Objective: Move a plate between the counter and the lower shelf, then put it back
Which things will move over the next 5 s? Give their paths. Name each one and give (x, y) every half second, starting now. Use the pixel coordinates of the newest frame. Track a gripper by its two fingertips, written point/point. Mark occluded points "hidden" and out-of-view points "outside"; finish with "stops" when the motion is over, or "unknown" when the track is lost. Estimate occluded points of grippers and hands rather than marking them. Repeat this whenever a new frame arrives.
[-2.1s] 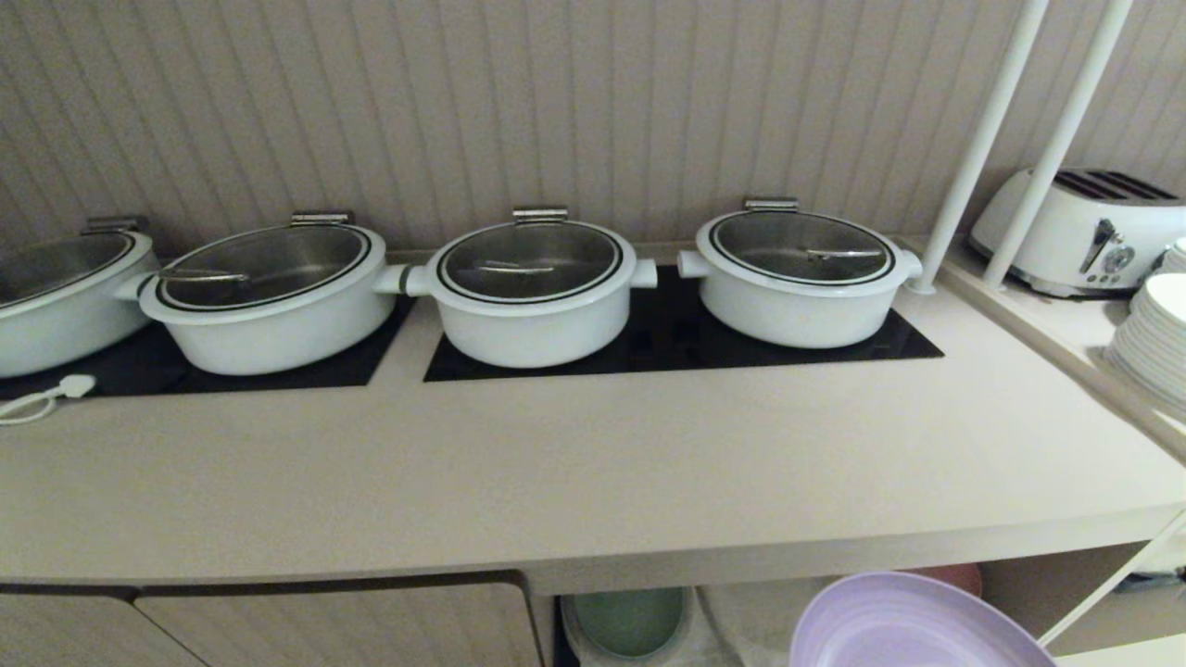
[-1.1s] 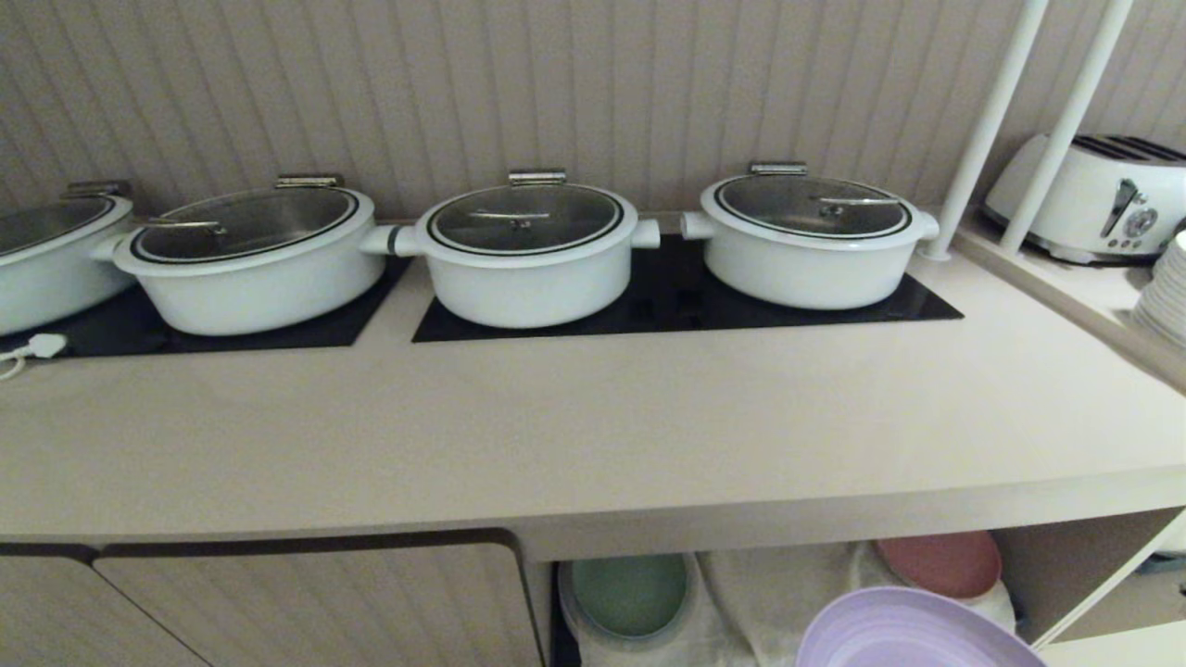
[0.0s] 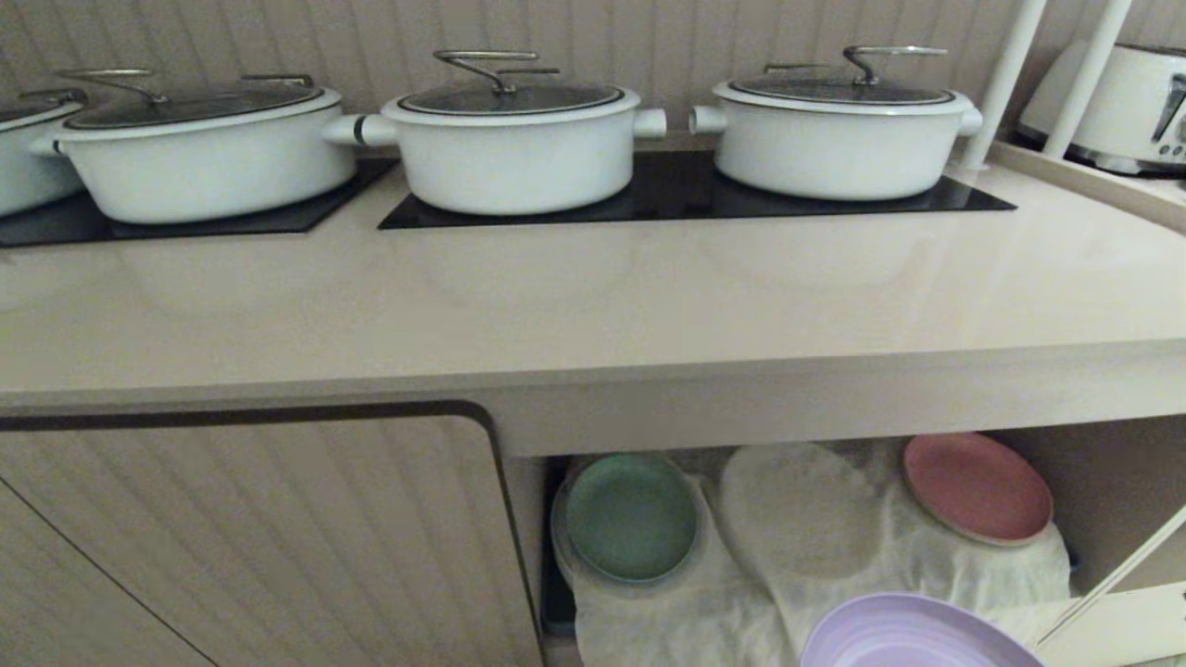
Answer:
purple plate: (940, 665) (940, 665) (943, 665) (943, 665) (947, 665) (941, 665) (929, 638) (914, 595) (899, 552) (881, 500) (871, 473)
robot's right gripper: outside outside outside outside outside outside outside (1034, 652)/(1041, 657) (997, 609)/(1003, 614) (970, 560)/(975, 565) (952, 537)/(956, 542)

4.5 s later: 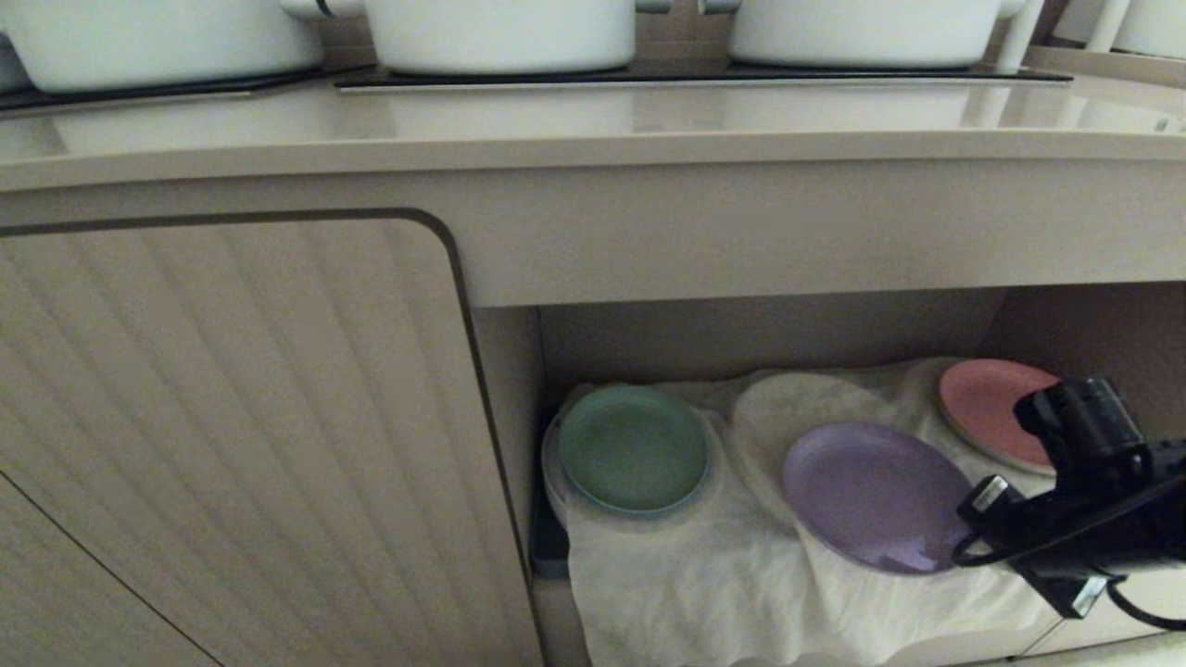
purple plate: (880, 497) (871, 471) (862, 447) (851, 436) (833, 440) stops
robot's right gripper: (968, 558)/(973, 563) (951, 536)/(955, 541) (930, 506)/(934, 510) (911, 492)/(914, 497) (889, 493)/(893, 498) (880, 489)/(884, 493) (885, 494)/(889, 499) (887, 494)/(890, 498) (886, 493)/(890, 499) (873, 477)/(908, 523) (867, 470)/(916, 536)

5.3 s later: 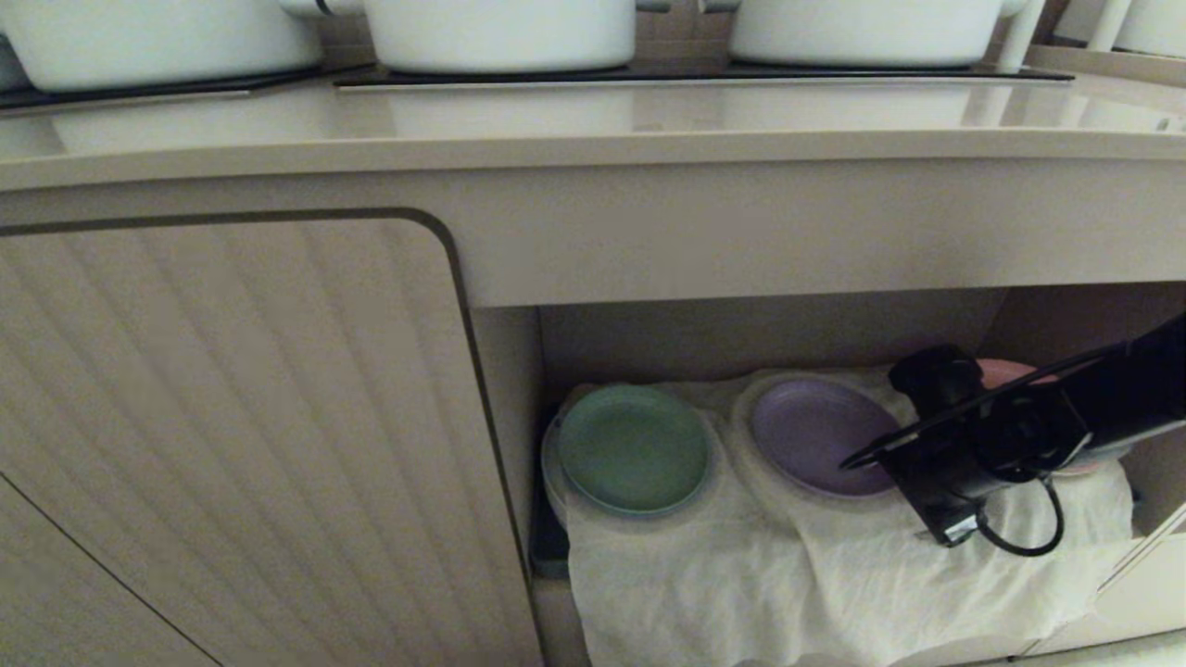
robot's right gripper: (867, 469)/(922, 541) (872, 479)/(934, 557) (861, 502)/(935, 584) (862, 533)/(949, 615) (859, 610)/outside outside outside (994, 657)/(999, 659) (1022, 600)/(1027, 602) (1077, 570)/(1082, 572) (1167, 567)/(1172, 569)

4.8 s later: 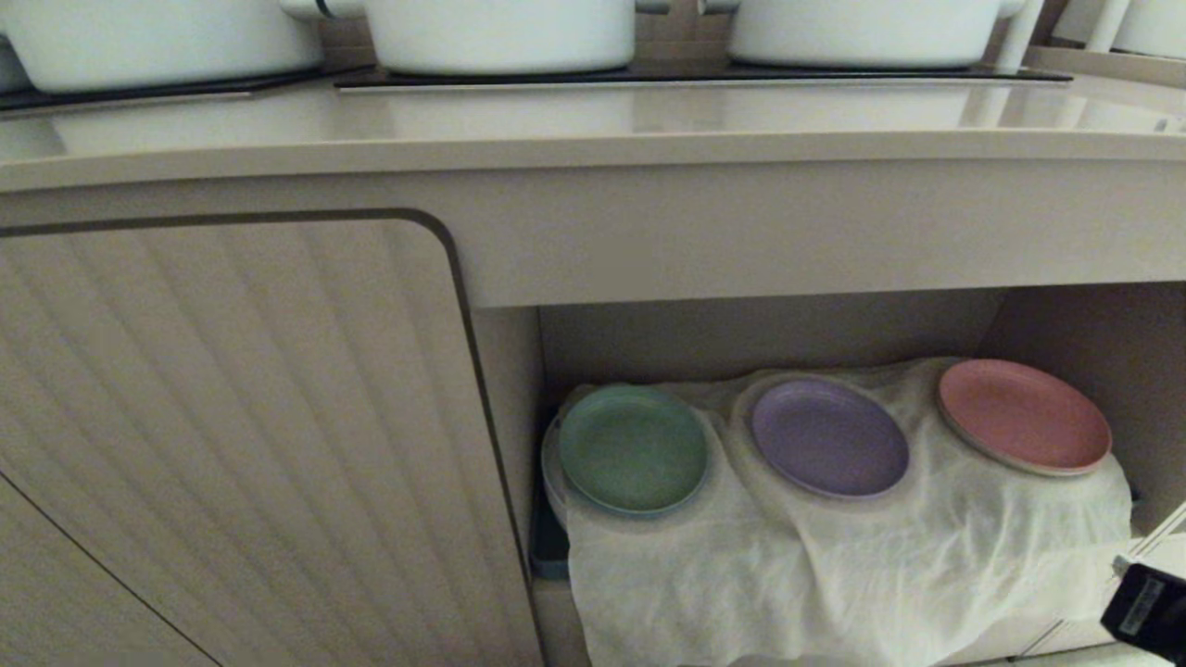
robot's right gripper: (1126, 573)/(1131, 575) outside outside outside outside outside stops

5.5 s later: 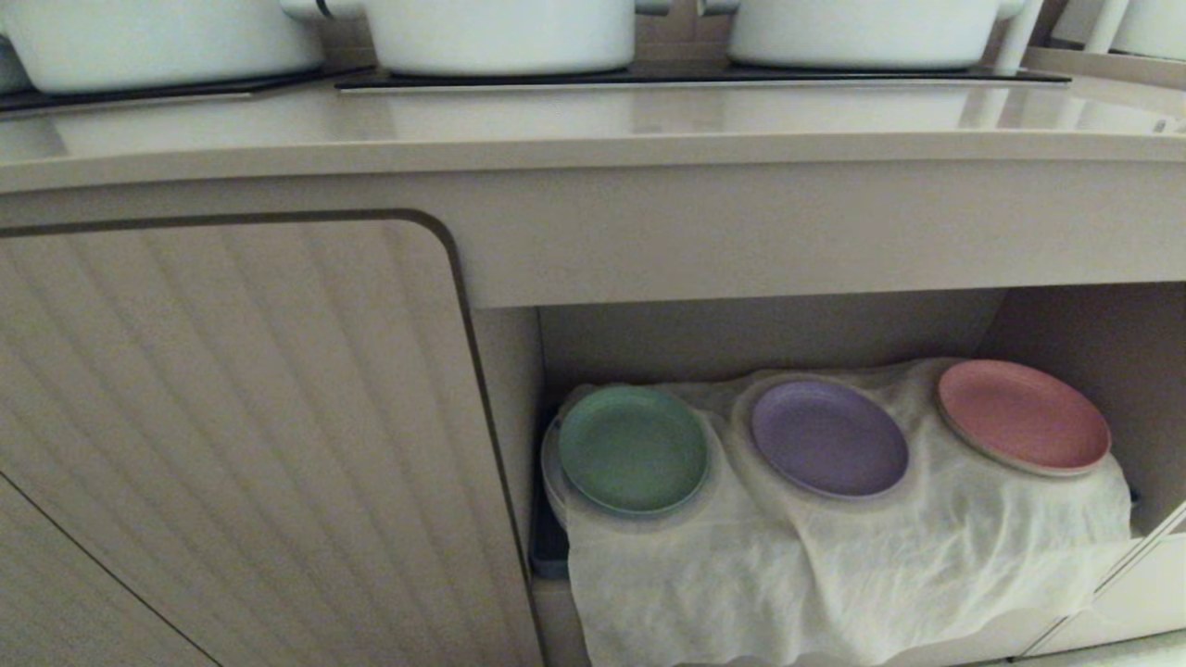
robot's right gripper: outside outside outside (1159, 650)/(1163, 648) (1025, 573)/(1028, 572) (978, 564)/(981, 563) (952, 544)/(955, 544) (931, 520)/(934, 520) (951, 525)/(954, 525) (951, 539)/(954, 538) (980, 527)/(982, 526)

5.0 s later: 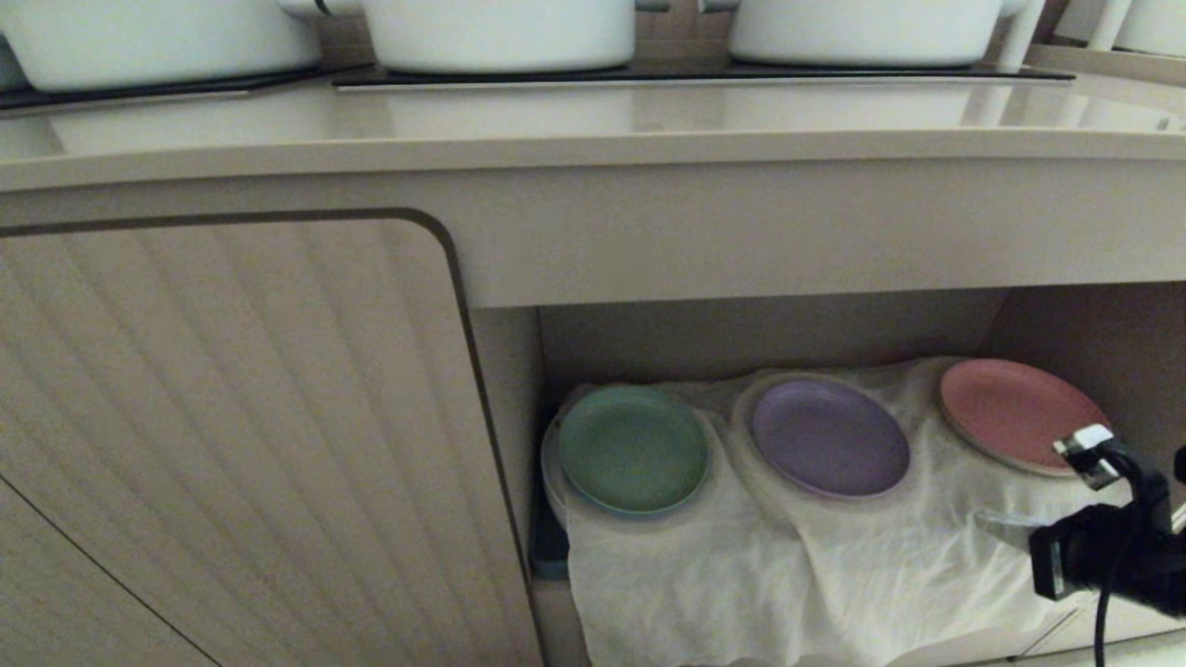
robot's right gripper: (980, 527)/(982, 526) (975, 542)/(978, 541) (980, 507)/(983, 507) (975, 494)/(978, 495) (965, 499)/(968, 500) (952, 489)/(955, 490) (923, 472)/(944, 482) (901, 455)/(949, 478) (878, 446)/(934, 472) (861, 441)/(919, 466) (852, 442)/(910, 466)

